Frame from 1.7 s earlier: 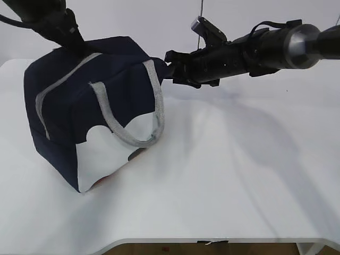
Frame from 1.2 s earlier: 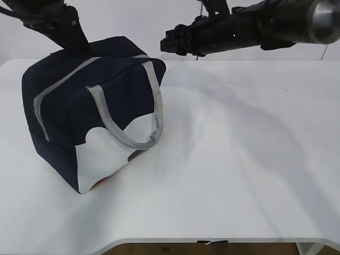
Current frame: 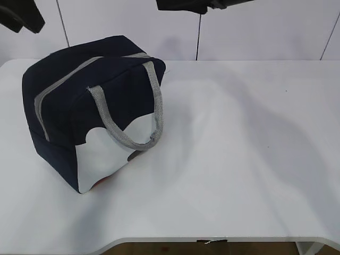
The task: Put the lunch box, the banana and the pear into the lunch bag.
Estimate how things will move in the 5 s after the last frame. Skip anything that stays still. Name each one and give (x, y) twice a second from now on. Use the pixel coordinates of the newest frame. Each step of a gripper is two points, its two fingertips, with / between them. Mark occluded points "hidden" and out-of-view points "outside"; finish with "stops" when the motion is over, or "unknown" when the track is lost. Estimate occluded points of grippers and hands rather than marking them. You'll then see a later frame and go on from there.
robot's left gripper: (25, 27)/(42, 28) outside outside outside stops
robot's right gripper: (158, 1)/outside outside (166, 5)/(173, 3) (167, 4)/(174, 2) (167, 4)/(174, 2) (167, 4)/(174, 2) (167, 4)/(174, 2) (168, 4)/(174, 2) (168, 4)/(174, 2) (168, 3)/(175, 1) outside

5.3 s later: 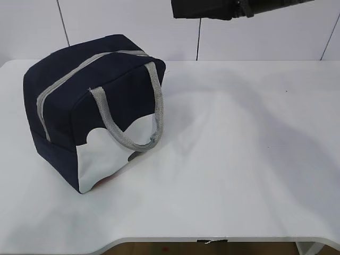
robot's right gripper: (174, 6)/(182, 5) (187, 25)/(197, 22) (210, 24)/(222, 16) (221, 15)/(235, 3) (219, 28)/(233, 15) (220, 17)/(237, 4) (228, 9)/outside (229, 62)/(244, 44) (233, 73)/(247, 53) (271, 83)/(286, 60) outside

